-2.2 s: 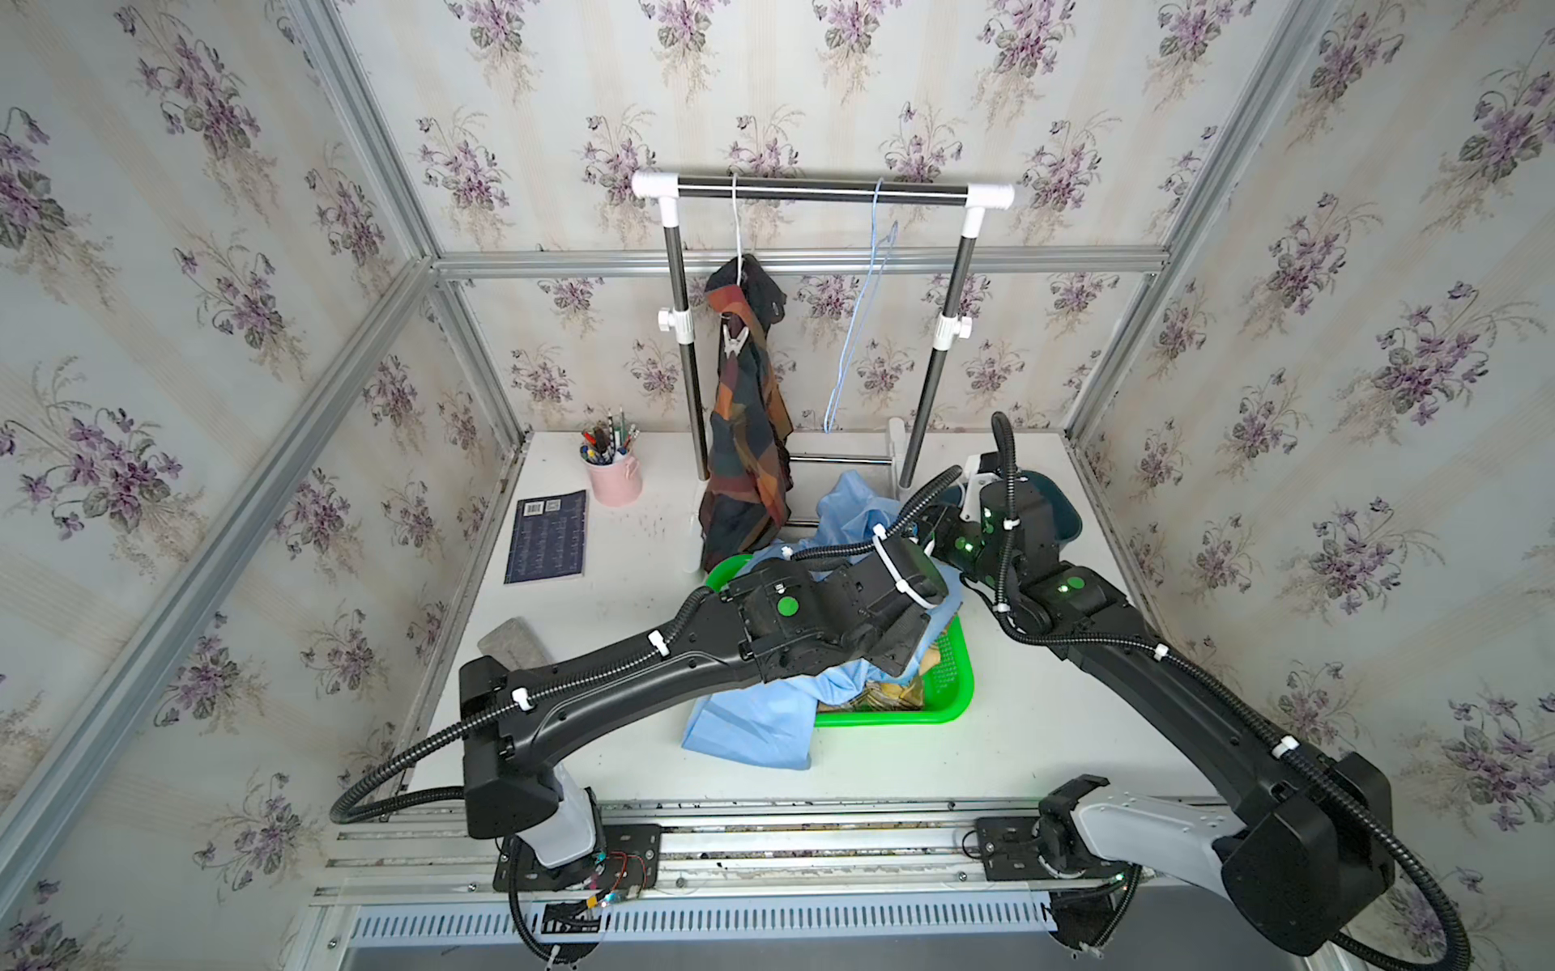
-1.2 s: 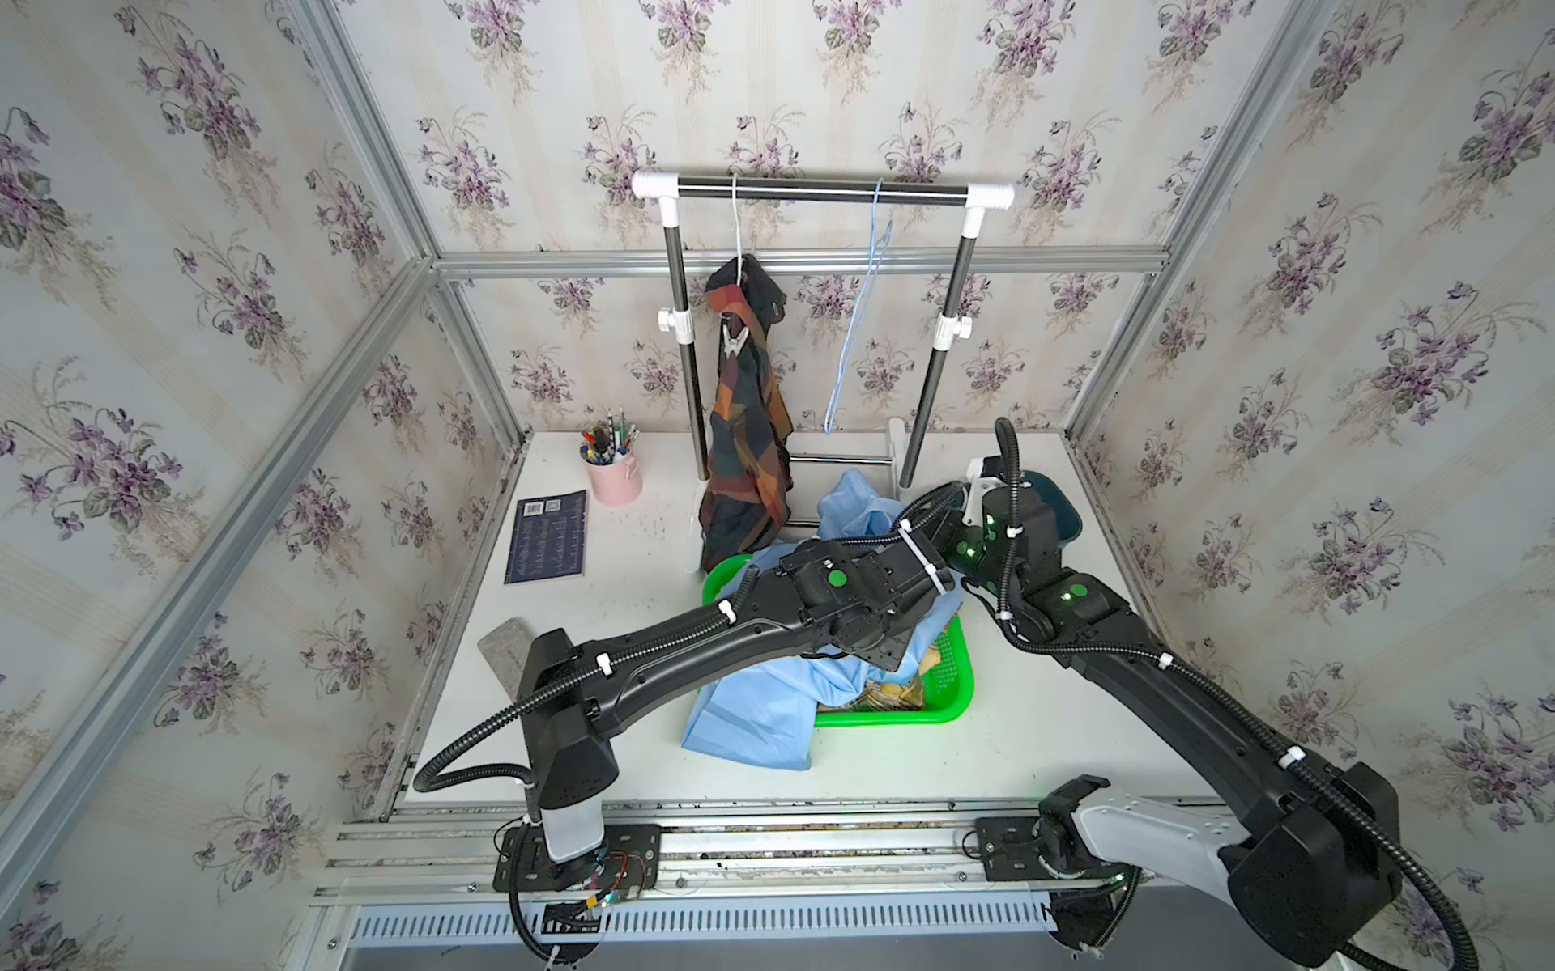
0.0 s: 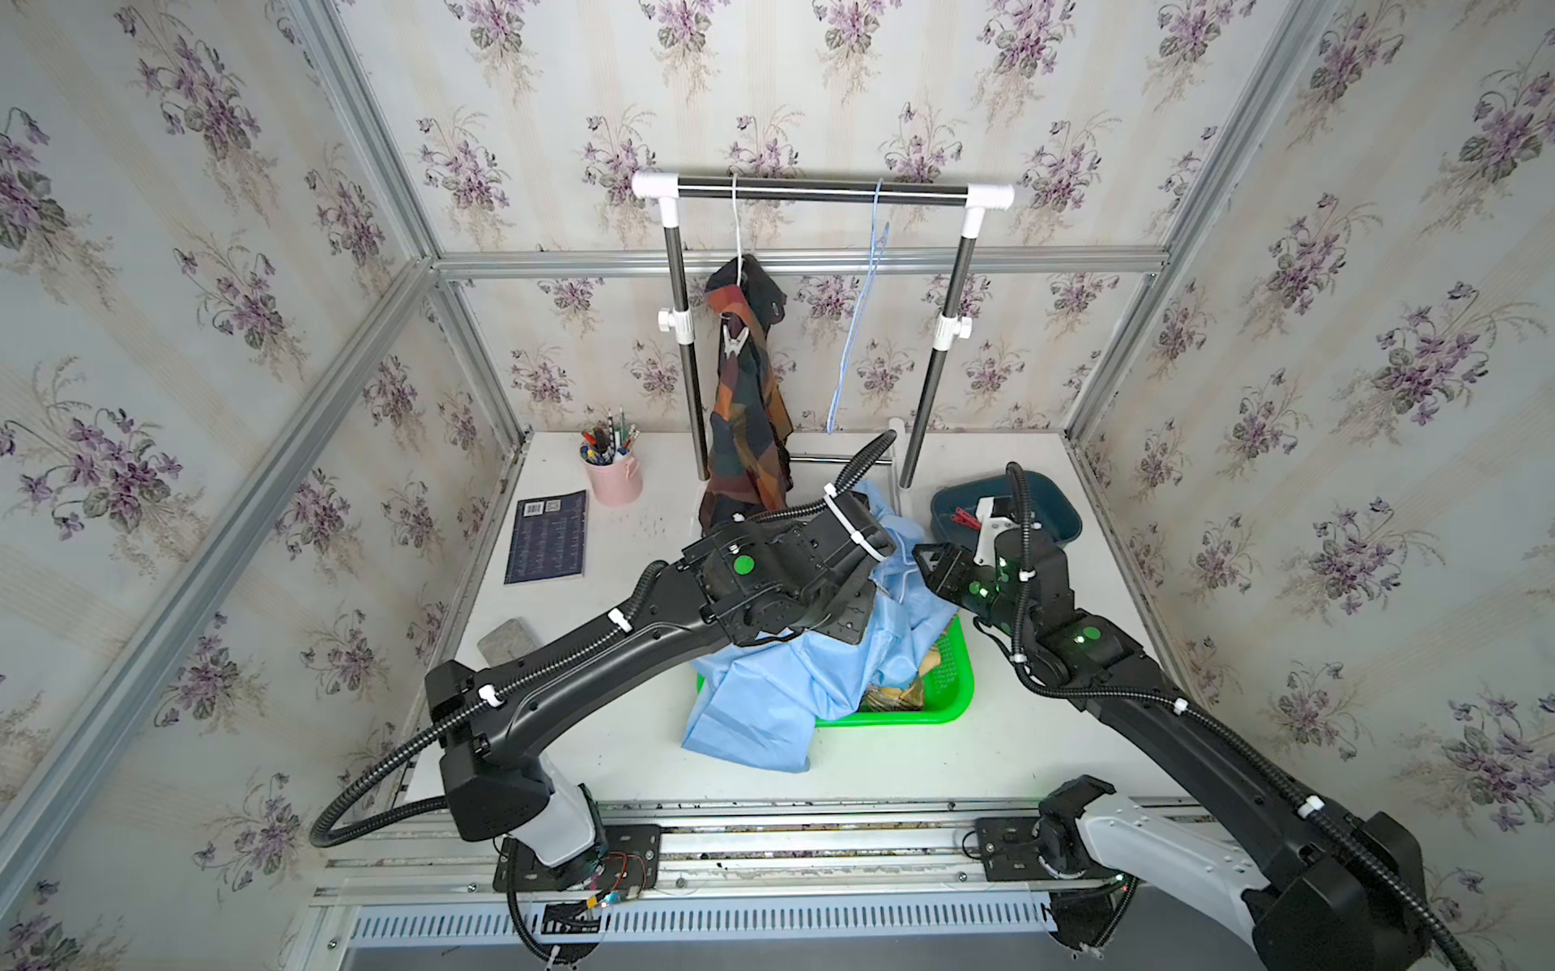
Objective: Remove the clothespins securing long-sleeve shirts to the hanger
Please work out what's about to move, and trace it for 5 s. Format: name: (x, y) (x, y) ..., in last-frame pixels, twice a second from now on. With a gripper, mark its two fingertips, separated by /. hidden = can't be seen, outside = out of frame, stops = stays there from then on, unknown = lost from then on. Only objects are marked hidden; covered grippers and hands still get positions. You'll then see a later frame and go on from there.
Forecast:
white clothespin: hidden hidden hidden (846, 566) (842, 561) (841, 566) (841, 568) (850, 558) (965, 524) (994, 532) (998, 536)
robot's left gripper: (845, 602)/(850, 604) (829, 593)/(835, 594) (828, 572)/(832, 572) (828, 564)/(833, 566) (836, 560)/(839, 562) (842, 572)/(847, 575) (841, 576)/(850, 584) (796, 536)/(849, 571) (772, 552)/(829, 582) (780, 568)/(836, 596) (810, 608)/(865, 642)
robot's right gripper: (917, 548)/(932, 556) (888, 601)/(916, 628) (864, 569)/(868, 595) (857, 551)/(851, 575) (844, 556)/(840, 578) (837, 555)/(835, 567) (837, 559)/(835, 565) (855, 542)/(854, 546) (983, 500)/(985, 505) (994, 487)/(1017, 514) (1005, 522)/(1027, 543)

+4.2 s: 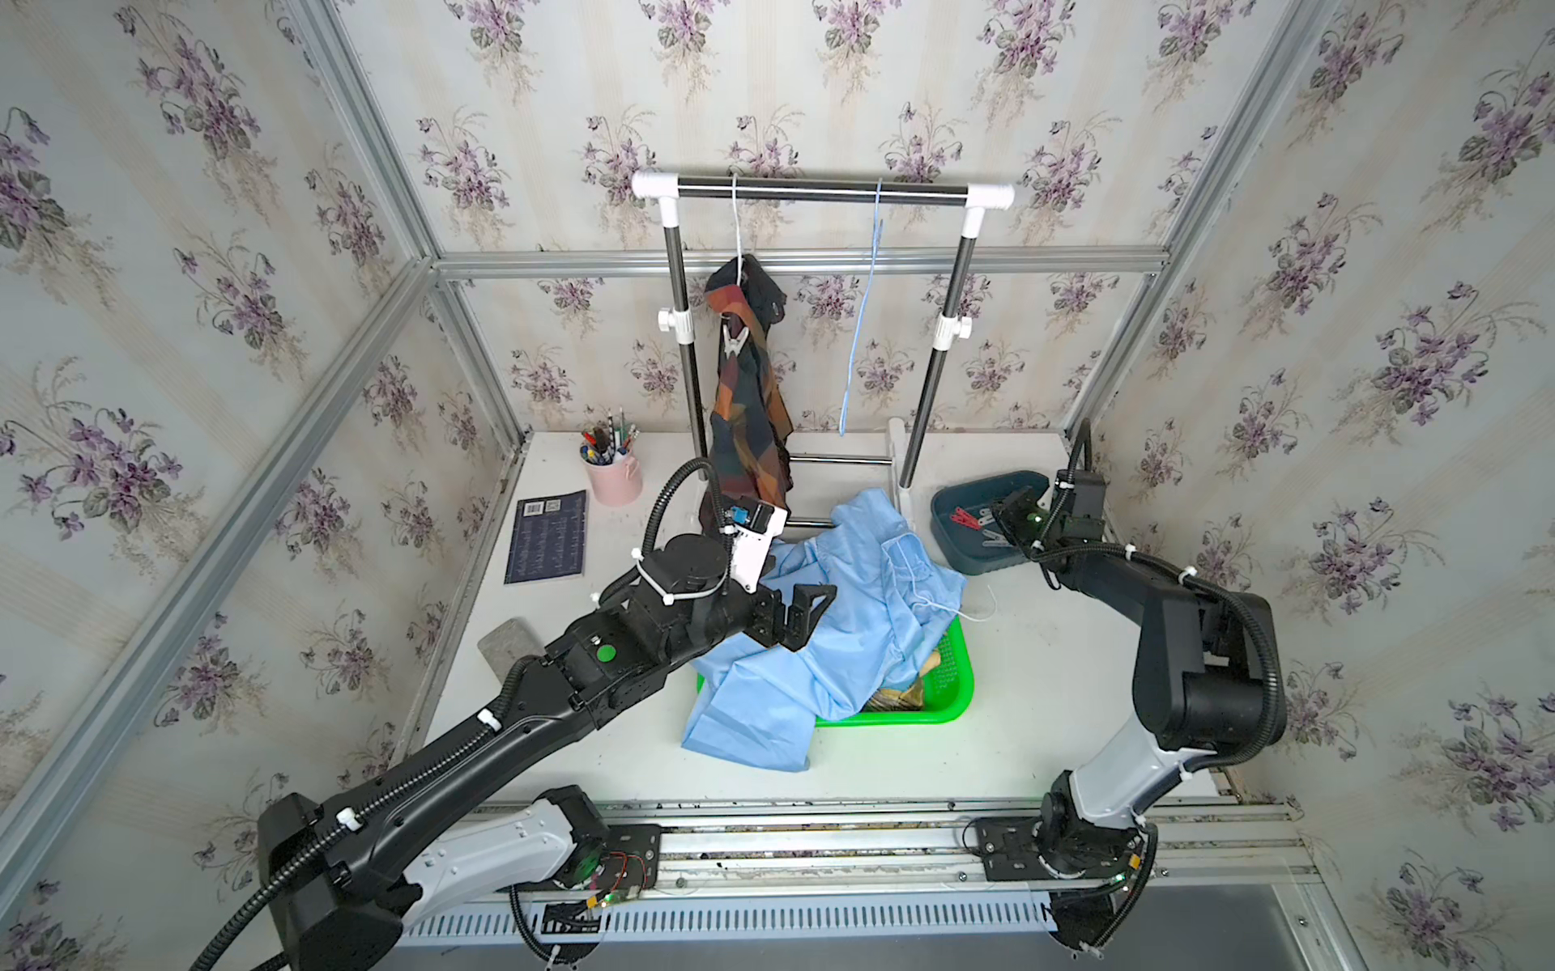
white wire hanger: (899, 595) (899, 595) (899, 595) (901, 592) (904, 583) (906, 575) (898, 563) (893, 552) (892, 546) stops
robot's left gripper: (777, 562)/(834, 591) (785, 573)/(842, 601) (831, 622)/(887, 657) (848, 633)/(905, 667) (861, 621)/(928, 646) (857, 610)/(913, 615) (842, 638)/(876, 643) (817, 677)/(818, 677) (801, 692)/(802, 692) stops
robot's right gripper: (993, 502)/(997, 508) (1000, 479)/(1025, 507) (977, 589)/(995, 611) (966, 599)/(970, 607) (980, 569)/(981, 571) (984, 557)/(985, 559) (980, 545)/(980, 546) (966, 519)/(967, 520) (971, 497)/(973, 499) (973, 487)/(974, 489) (993, 481)/(994, 482)

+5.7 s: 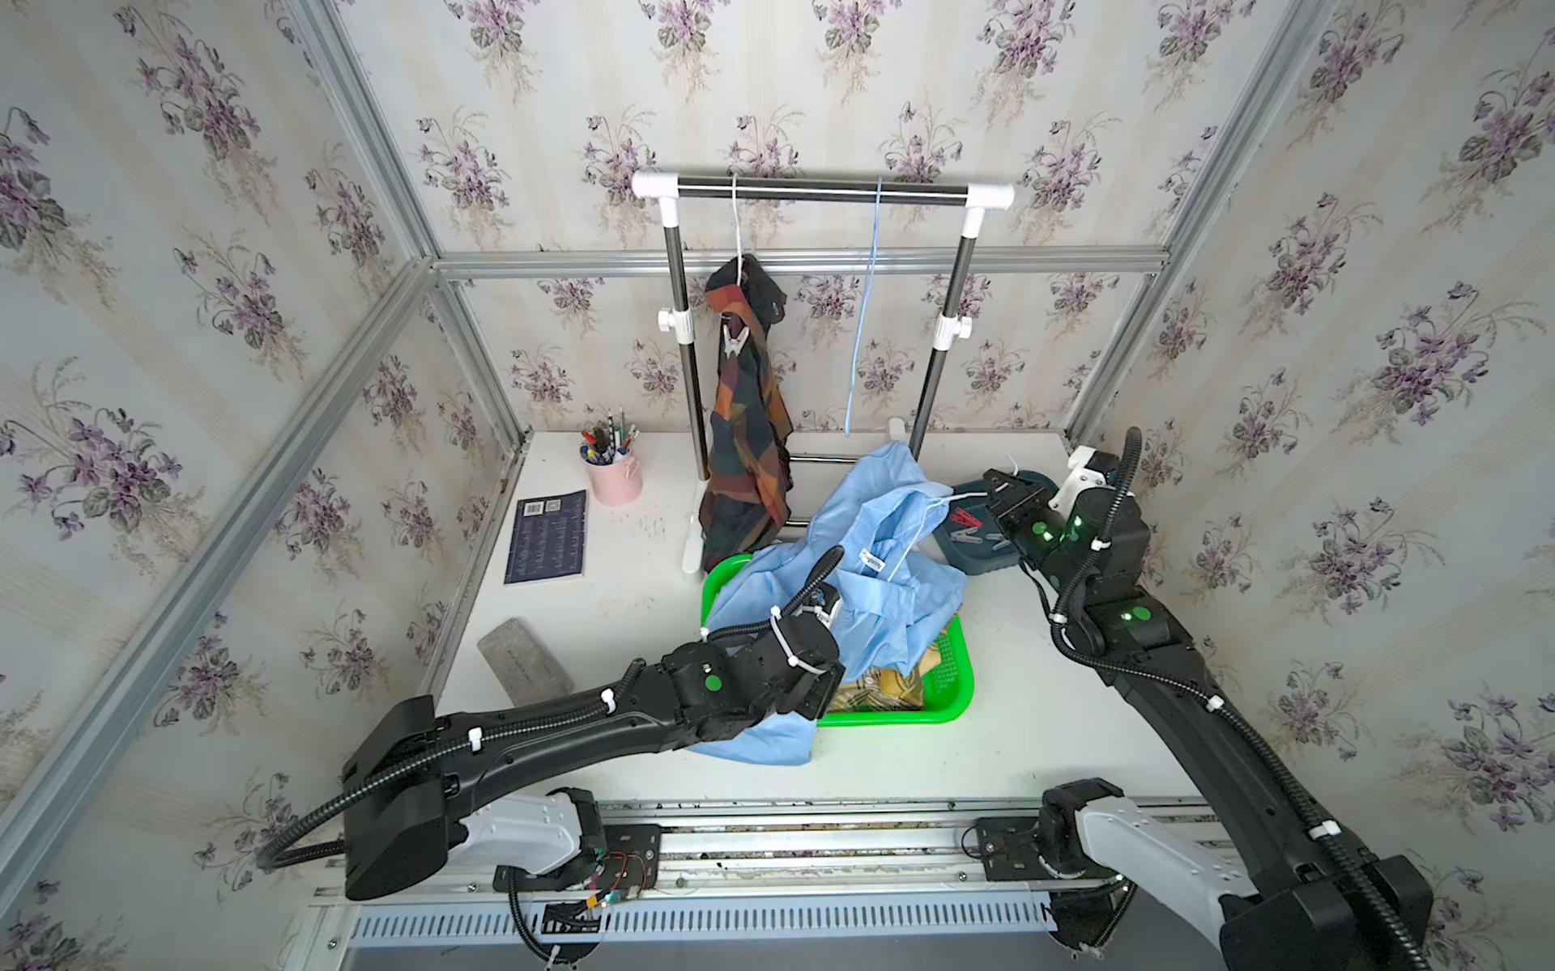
white wire hanger: (899, 532) (901, 534) (923, 544) (916, 575) (923, 617) (955, 632) (960, 649) (929, 647) (900, 637) (891, 628) (854, 608)
robot's left gripper: (799, 646)/(838, 669) (794, 648)/(795, 649) (757, 661)/(758, 662) (777, 595)/(778, 595) (783, 609)/(790, 611) (744, 571)/(799, 592) (787, 519)/(836, 562) (890, 526)/(908, 566) (926, 569)/(933, 588) (927, 586)/(927, 586) (893, 571)/(894, 573)
robot's right gripper: (991, 474)/(992, 475) (990, 470)/(991, 471) (1014, 460)/(1015, 461) (1015, 491)/(1015, 492) (1001, 530)/(1001, 532) (1022, 520)/(1023, 521) (1006, 525)/(1007, 526) (951, 529)/(952, 529) (940, 512)/(940, 512) (935, 509)/(935, 510) (940, 503)/(951, 506)

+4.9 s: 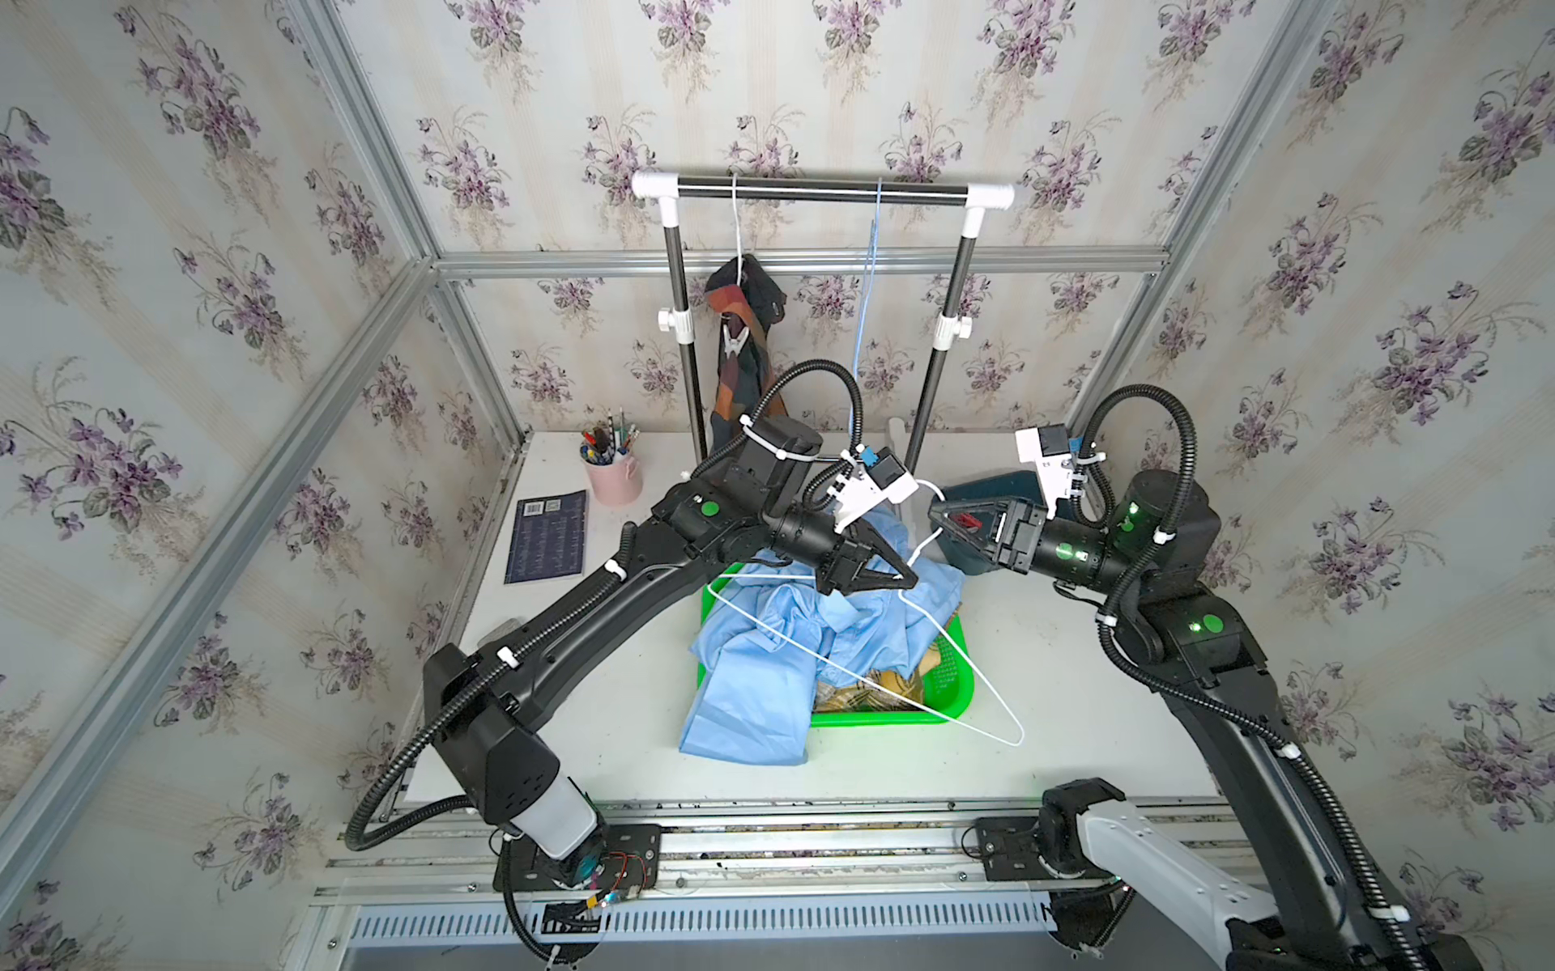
white wire hanger: (877, 617) (790, 583) (773, 560) (770, 558) (786, 552) (819, 500) (878, 406) (933, 336) (899, 308) (850, 302) (844, 303)
robot's left gripper: (914, 579)/(915, 581) (817, 534)/(818, 536) (792, 501)/(793, 503) (792, 501)/(793, 502) (785, 491)/(797, 503) (734, 473)/(772, 500) (669, 502)/(718, 547) (653, 502)/(709, 541) (711, 543)/(766, 573) (716, 557)/(770, 583) (714, 570)/(767, 596)
robot's right gripper: (933, 509)/(941, 512) (929, 537)/(938, 541) (904, 587)/(907, 587) (902, 589)/(903, 588) (907, 587)/(907, 587) (931, 586)/(931, 585) (1012, 483)/(1012, 482) (1081, 407)/(1082, 407) (1022, 339)/(1024, 340) (912, 357)/(914, 357) (897, 342)/(900, 342)

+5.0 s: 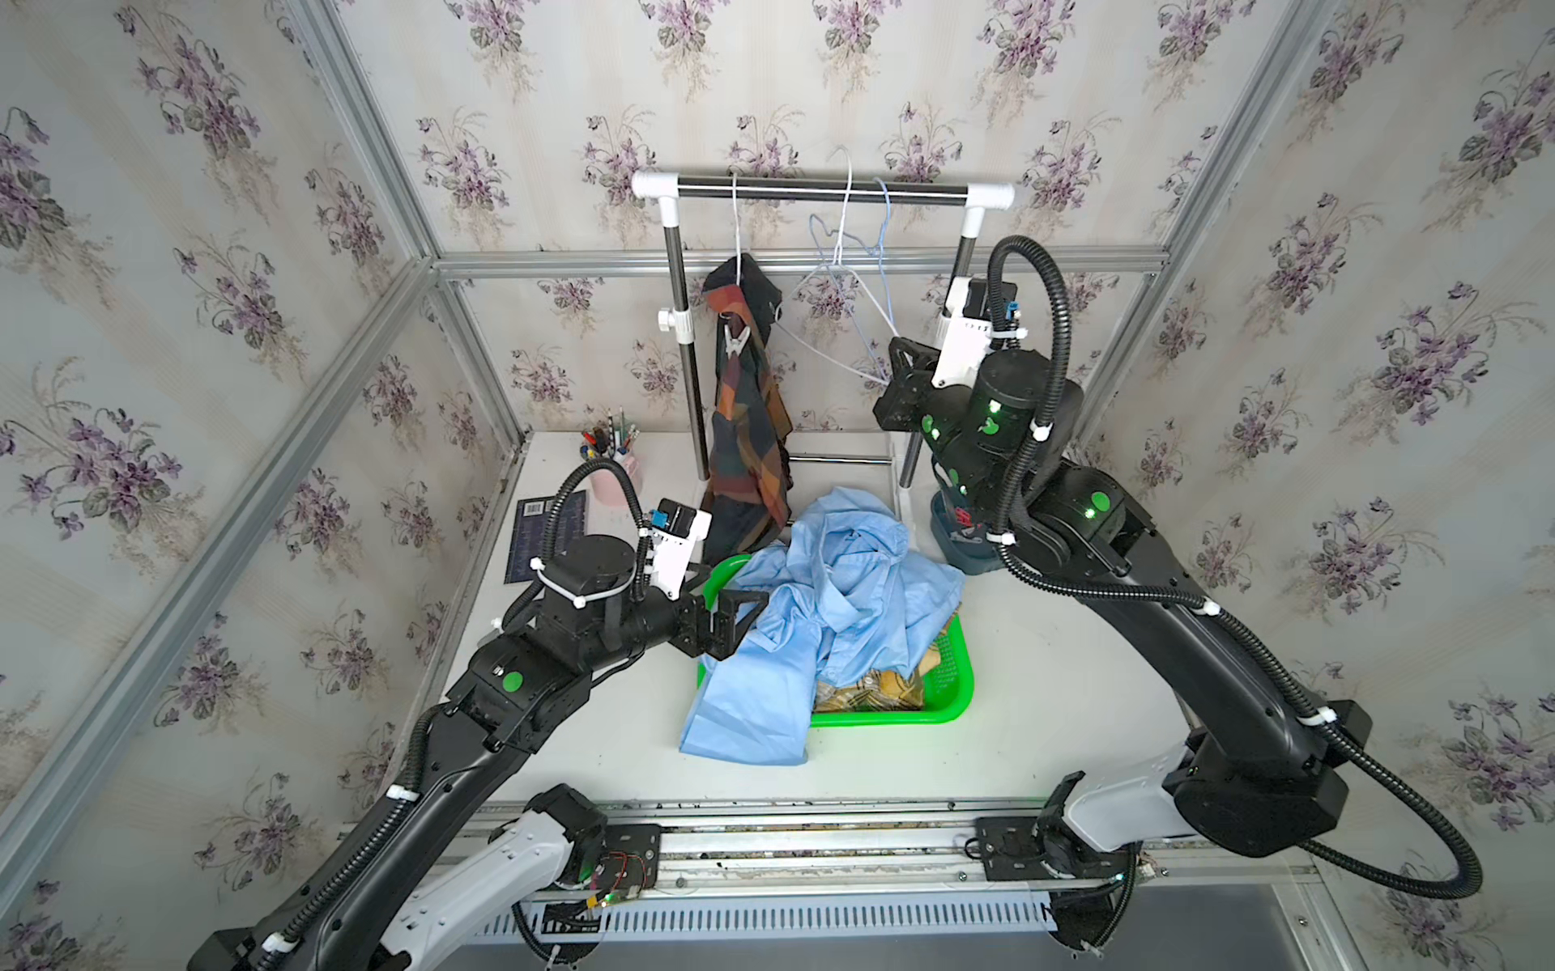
robot's left gripper: (713, 571)/(767, 598) (712, 578)/(765, 604) (722, 624)/(774, 649) (749, 685)/(796, 698) (799, 639)/(802, 639) (792, 609)/(795, 610) (778, 651)/(781, 651) (754, 648)/(805, 660) (755, 631)/(815, 652) stops
robot's right gripper: (897, 342)/(899, 343) (881, 372)/(885, 373) (867, 393)/(935, 395) (898, 536)/(960, 535) (879, 558)/(927, 570) (840, 619)/(879, 620) (819, 690)/(850, 693) (862, 610)/(901, 617) (892, 530)/(933, 550) (856, 525)/(875, 536) (857, 578)/(858, 578)

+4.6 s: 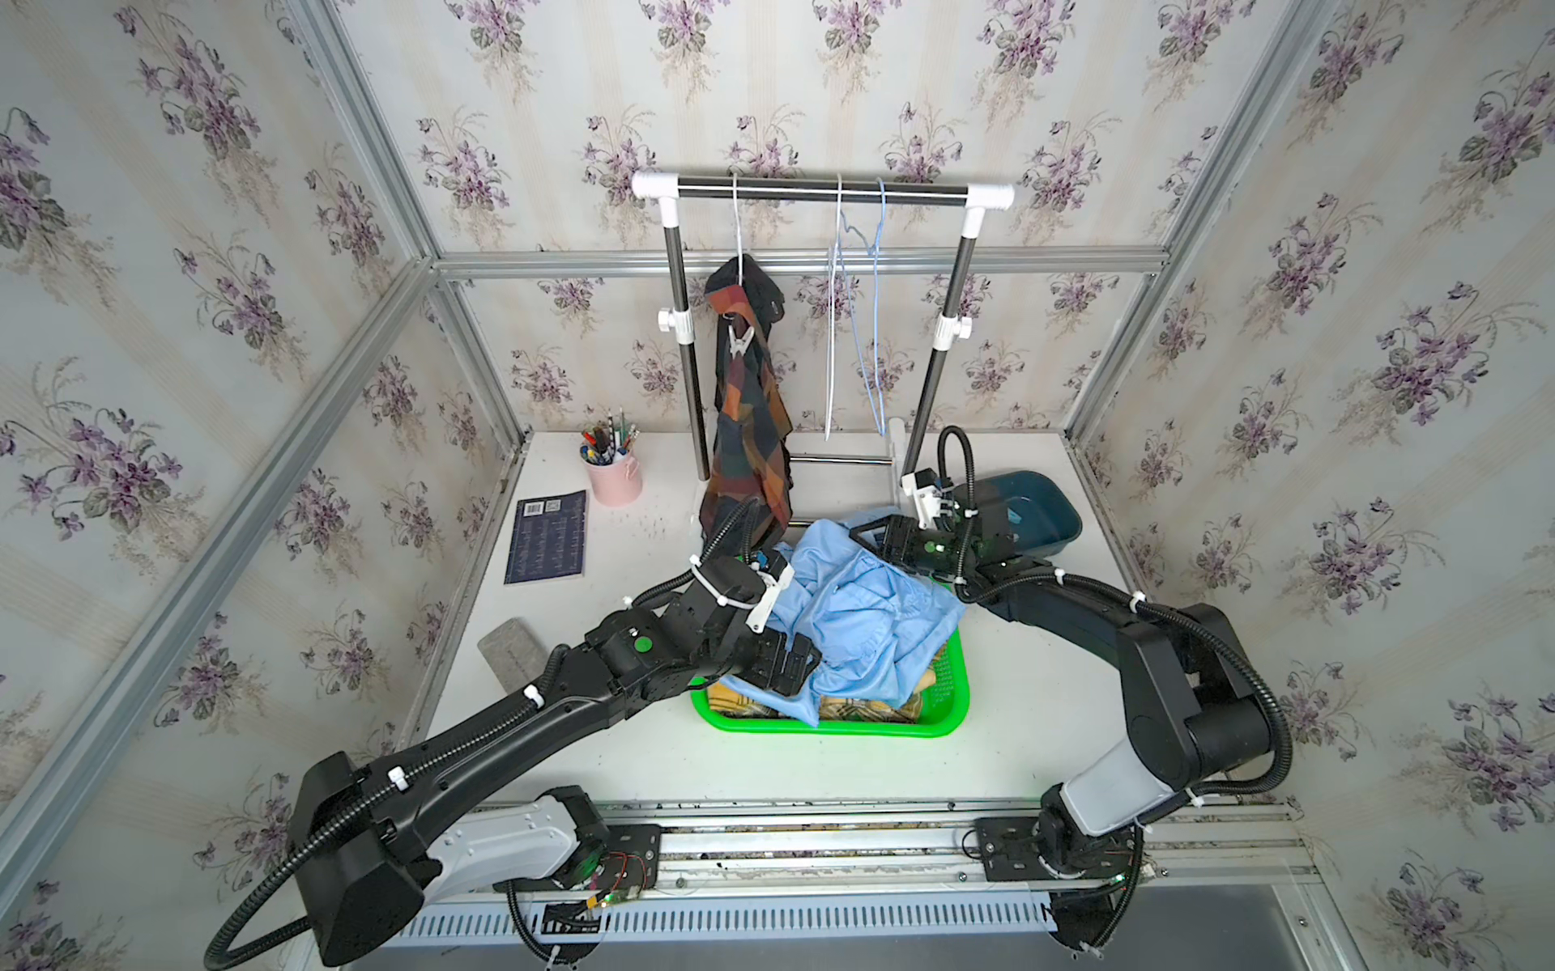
dark plaid shirt: (743, 418) (743, 418) (743, 418) (743, 418) (743, 418) (743, 415) (717, 404) (702, 399) (746, 336) (844, 363) (814, 487)
white wire hanger: (741, 303) (741, 303) (741, 303) (741, 303) (741, 303) (741, 303) (706, 270) (684, 236) (739, 144) (863, 181) (818, 323)
white clothespin: (736, 342) (736, 342) (736, 342) (736, 342) (739, 342) (724, 333) (668, 304) (603, 286) (598, 212) (713, 226) (699, 367)
grey clothespin: hidden hidden hidden hidden hidden hidden hidden hidden (904, 12) (1011, 100) (930, 263)
robot's left gripper: (761, 634)/(818, 658) (753, 620)/(812, 642) (727, 533)/(794, 557) (692, 412)/(766, 420) (713, 387)/(753, 392) (724, 379)/(726, 379) (688, 341)/(690, 341) (594, 386)/(597, 387) (603, 309)/(606, 310) (745, 283)/(747, 284) (722, 425)/(724, 425)
robot's right gripper: (852, 533)/(866, 541) (853, 616)/(854, 616) (841, 634)/(864, 639) (876, 598)/(911, 597) (887, 591)/(923, 589) (892, 597)/(925, 592) (884, 593)/(917, 587) (883, 575)/(915, 560) (889, 580)/(925, 568) (904, 575)/(941, 572) (965, 526)/(1005, 537)

